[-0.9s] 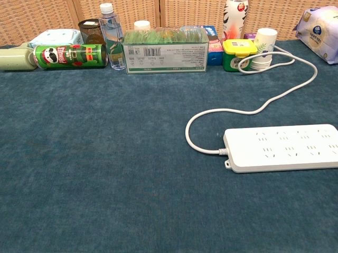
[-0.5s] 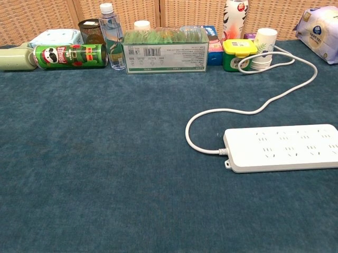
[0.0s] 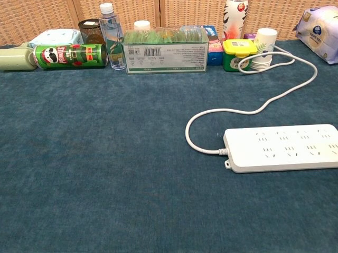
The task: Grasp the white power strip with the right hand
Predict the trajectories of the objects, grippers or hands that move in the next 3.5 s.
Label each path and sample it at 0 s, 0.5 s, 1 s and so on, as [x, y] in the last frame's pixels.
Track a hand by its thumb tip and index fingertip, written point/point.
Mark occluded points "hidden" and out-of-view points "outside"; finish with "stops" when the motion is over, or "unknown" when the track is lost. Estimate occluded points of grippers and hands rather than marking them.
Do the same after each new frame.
five-fingered robot hand: outside [310, 138]/[275, 123] [278, 147]/[249, 133] [273, 151]/[245, 139] [271, 154]/[245, 144] [274, 156]/[248, 146] [271, 156]/[247, 146] [270, 121]/[243, 108]

